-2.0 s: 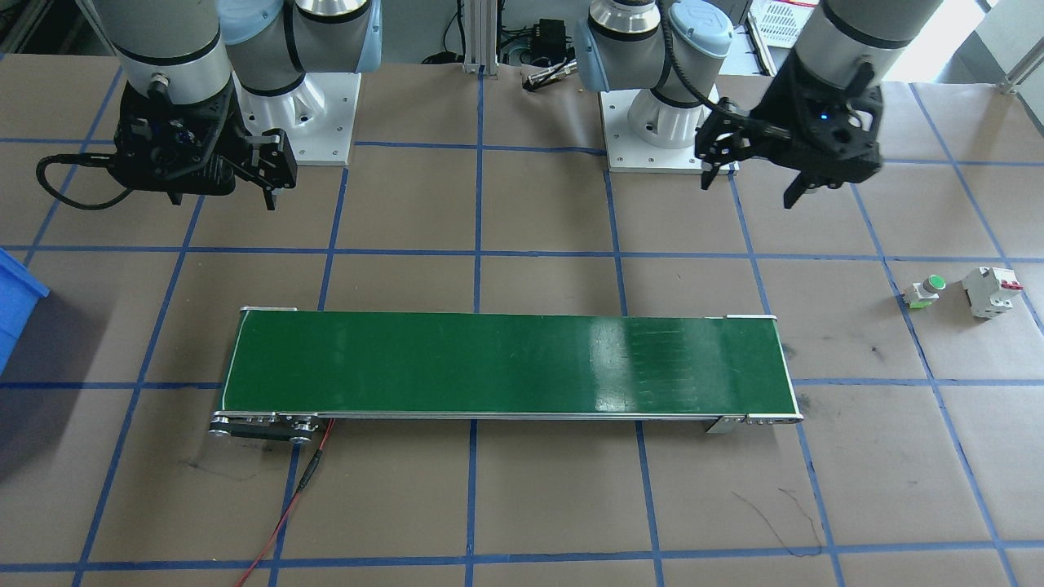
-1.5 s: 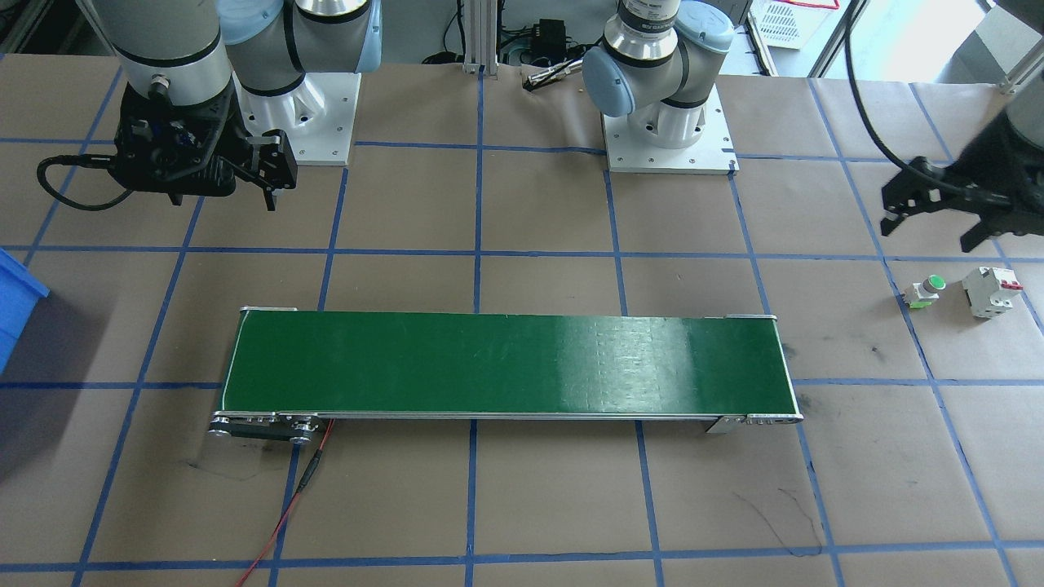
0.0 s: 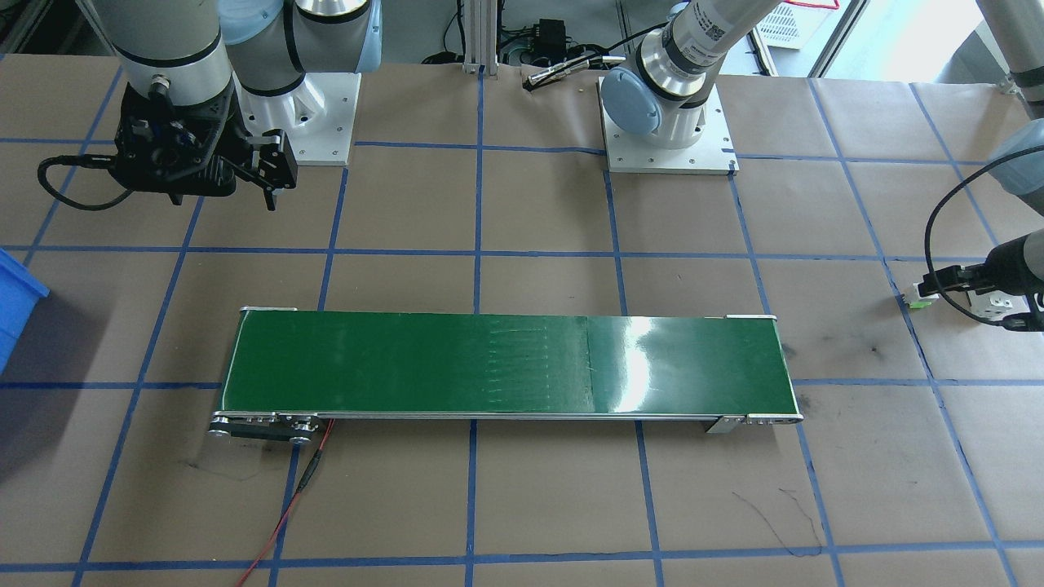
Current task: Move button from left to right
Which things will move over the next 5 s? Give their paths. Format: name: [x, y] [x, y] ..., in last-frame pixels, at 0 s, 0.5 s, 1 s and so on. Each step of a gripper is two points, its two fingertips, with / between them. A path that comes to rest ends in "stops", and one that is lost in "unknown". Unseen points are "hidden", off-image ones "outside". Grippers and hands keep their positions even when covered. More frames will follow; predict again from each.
green push button: [925, 292] [925, 292] [925, 292] [925, 292] [925, 292] [929, 292] [943, 292] [927, 294] [852, 301] [796, 310] [780, 327]
right gripper: [912, 300]/[987, 315] [908, 300]/[980, 313] [904, 300]/[972, 312] [903, 299]/[963, 309] [904, 297]/[951, 305] [910, 294]/[948, 301] [925, 292]/[962, 299] [909, 292]/[947, 300] [834, 298]/[871, 306] [778, 308]/[816, 316] [762, 326]/[799, 334]

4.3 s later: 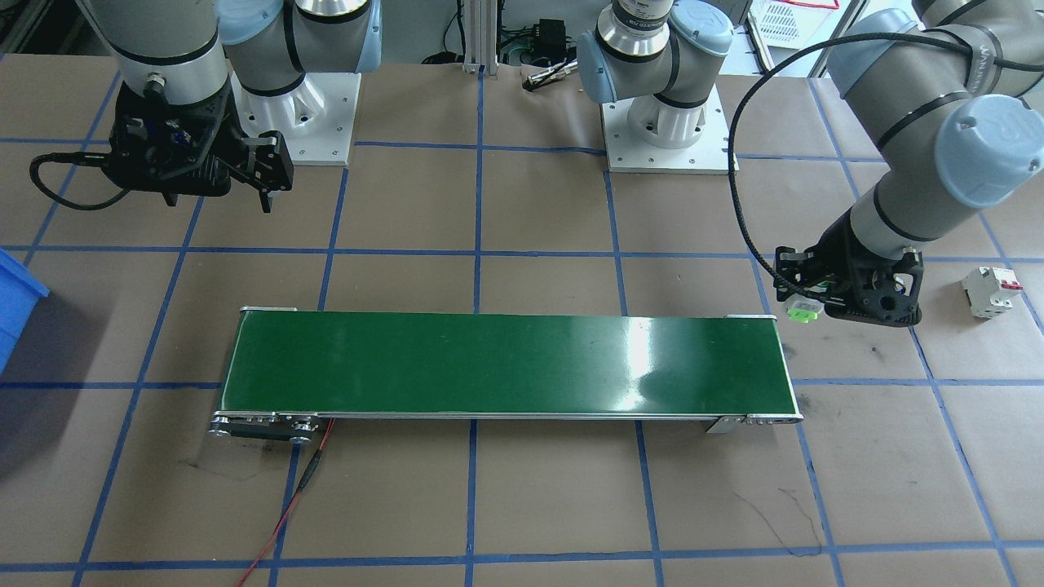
green push button: [804, 305] [783, 320] [775, 341] [766, 360] [736, 356] [707, 351] [673, 349] [635, 349] [597, 349] [559, 348] [521, 347]
left gripper: [171, 205]/[267, 212] [171, 205]/[267, 212] [171, 205]/[267, 212] [171, 205]/[268, 212] [172, 206]/[268, 213] [173, 207]/[269, 213] [178, 226]/[274, 232] [188, 258]/[282, 264] [198, 291]/[291, 296] [219, 307]/[311, 311] [243, 322]/[333, 325]
right gripper: [786, 302]/[824, 310] [765, 318]/[803, 326] [757, 338]/[794, 346] [748, 355]/[786, 363] [716, 309]/[772, 320] [685, 263]/[758, 276] [667, 246]/[746, 260] [657, 251]/[736, 265] [647, 257]/[726, 270] [655, 260]/[734, 271] [664, 263]/[745, 272]

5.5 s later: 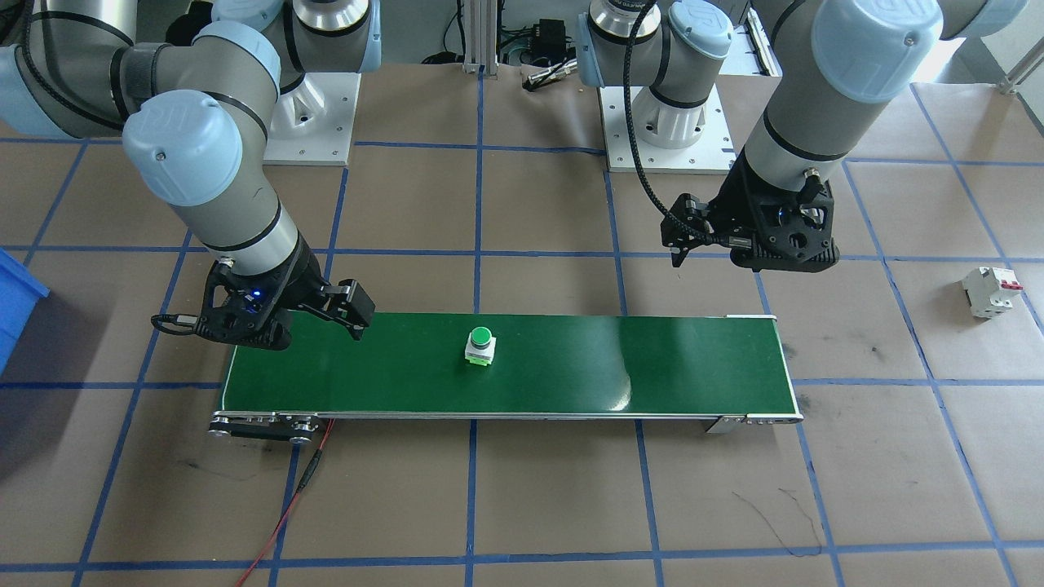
green push button: [480, 346] [445, 346] [405, 347] [359, 348] [312, 350] hidden hidden hidden hidden hidden hidden
left gripper: [269, 338]/[357, 339] [303, 335]/[389, 336] [313, 338]/[389, 338] [300, 344]/[360, 344] [286, 351]/[330, 351] outside outside outside outside outside outside

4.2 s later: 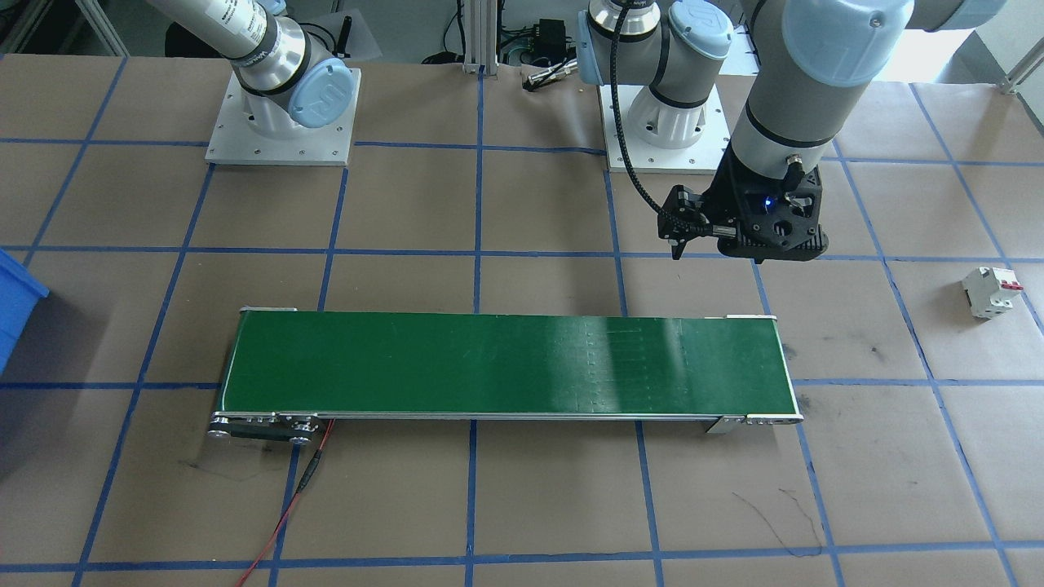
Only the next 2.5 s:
right gripper: [675, 258]/[759, 264] [672, 253]/[755, 260] [669, 249]/[752, 256] [673, 237]/[758, 244] [678, 225]/[764, 231] [682, 214]/[770, 220]

